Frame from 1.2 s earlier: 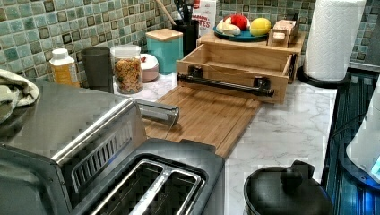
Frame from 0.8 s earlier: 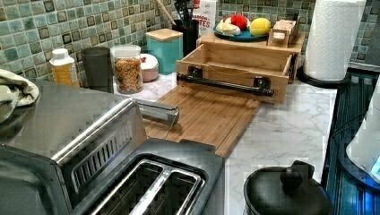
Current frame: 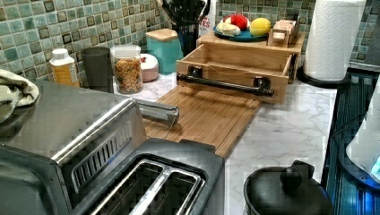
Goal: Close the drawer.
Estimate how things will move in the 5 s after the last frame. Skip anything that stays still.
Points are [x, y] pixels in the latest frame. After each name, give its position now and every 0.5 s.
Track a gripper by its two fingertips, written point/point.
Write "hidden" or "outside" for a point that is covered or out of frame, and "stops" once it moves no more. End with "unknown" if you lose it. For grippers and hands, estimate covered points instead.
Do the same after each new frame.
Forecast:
wooden drawer with black handle: [236, 72] [236, 72] [236, 72] [236, 72] [238, 70] [240, 67] [245, 61] [249, 57] stops
black robot gripper: [186, 53]/[188, 50] [195, 75]/[198, 73] [203, 90]/[206, 87] [205, 95]/[208, 93] [210, 92]/[213, 89] [216, 88]/[218, 86] [225, 79]/[227, 77] [234, 71]/[236, 69] [239, 69]/[241, 67] [245, 68]/[247, 65] [246, 67]/[248, 65]

